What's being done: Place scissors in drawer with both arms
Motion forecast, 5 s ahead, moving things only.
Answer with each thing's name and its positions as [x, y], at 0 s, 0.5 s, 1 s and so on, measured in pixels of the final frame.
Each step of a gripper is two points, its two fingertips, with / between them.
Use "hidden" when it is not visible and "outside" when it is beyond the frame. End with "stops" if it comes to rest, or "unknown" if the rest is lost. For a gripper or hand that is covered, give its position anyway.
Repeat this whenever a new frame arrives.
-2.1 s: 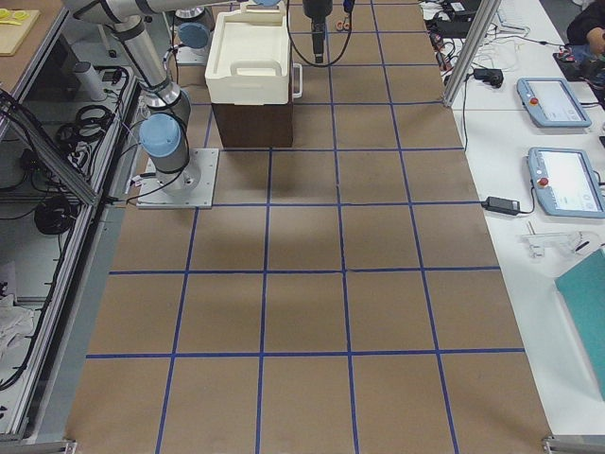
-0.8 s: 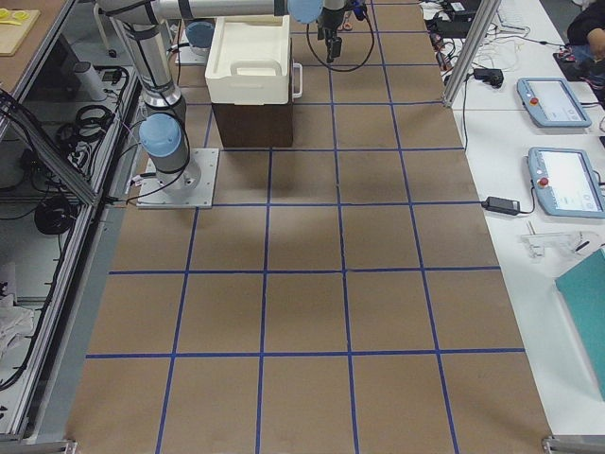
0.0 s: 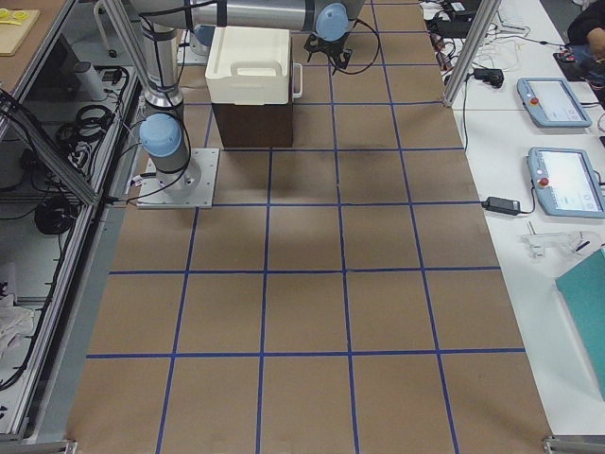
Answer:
wooden drawer with white handle: [268, 85] [268, 85] [268, 85] [269, 85] [269, 85] [270, 85] [277, 84] [286, 84] [294, 84] [302, 86] [308, 87]
dark brown cabinet with cream tray top: [251, 79] [251, 79] [251, 79] [251, 79] [251, 79] [251, 79] [257, 77] stops
robot's left gripper: outside outside [344, 5]/[326, 4] [350, 8]/[332, 7] [355, 13]/[338, 11] [355, 16]/[339, 14] [356, 18]/[340, 16] [354, 19]/[341, 18] stops
robot's right gripper: [309, 62]/[331, 73] [303, 74]/[324, 81] [300, 79]/[320, 86] [297, 82]/[317, 89] [296, 84]/[315, 91] [300, 86]/[315, 91] [307, 86]/[321, 90] [317, 86]/[330, 89] [325, 87]/[338, 89] [332, 87]/[345, 89] [338, 89]/[351, 90]

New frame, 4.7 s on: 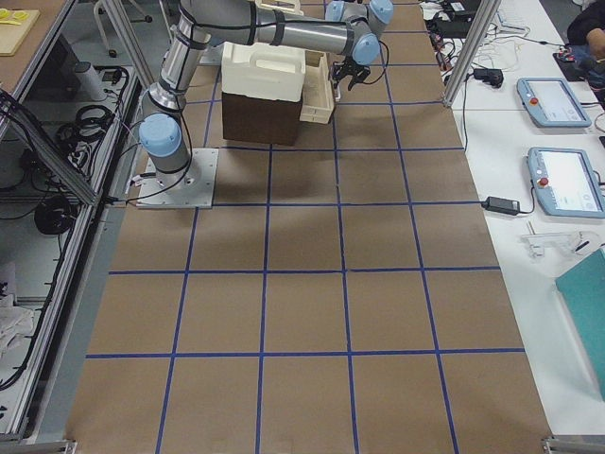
orange-handled scissors: hidden hidden hidden hidden hidden hidden [342, 16] [339, 19] [335, 23] [330, 32] [323, 48]
wooden drawer with white handle: [305, 86] [311, 87] [317, 88] stops
dark brown cabinet with cream tray top: [264, 76] [259, 77] [254, 79] stops
robot's left gripper: [350, 18]/[344, 17] [351, 15]/[345, 14] [349, 9]/[343, 8] [348, 6]/[342, 5] outside outside outside [344, 1]/[337, 1] [340, 14]/[332, 13] [332, 32]/[323, 31] [327, 48]/[318, 47]
robot's right gripper: [335, 88]/[348, 89] [342, 89]/[354, 90] [349, 90]/[362, 90] [351, 89]/[366, 89] [350, 81]/[372, 81] [351, 60]/[375, 59] [326, 41]/[352, 46] [301, 35]/[318, 48] [306, 37]/[313, 54] [313, 41]/[316, 60] [313, 42]/[315, 61]

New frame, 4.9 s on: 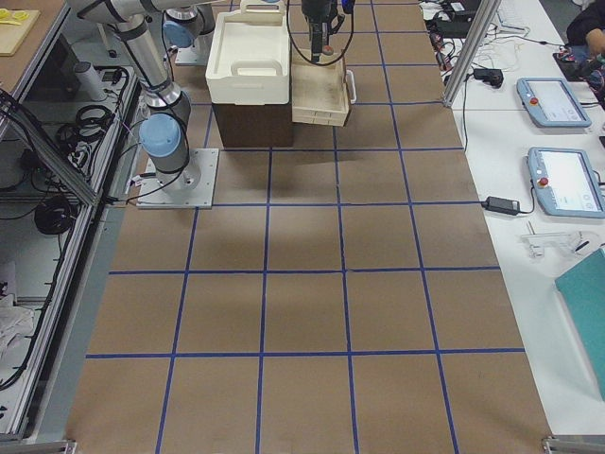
orange-handled scissors: [323, 45] [320, 58] [318, 71] [316, 77] [314, 82] [314, 87] stops
robot's left gripper: [327, 44]/[319, 44] [326, 58]/[317, 58] [322, 70]/[313, 69] [321, 76]/[313, 75] [319, 80]/[310, 79] [319, 84]/[309, 83] [326, 73]/[303, 72] [334, 40]/[311, 41] [341, 10]/[320, 14] outside/[325, 2] outside

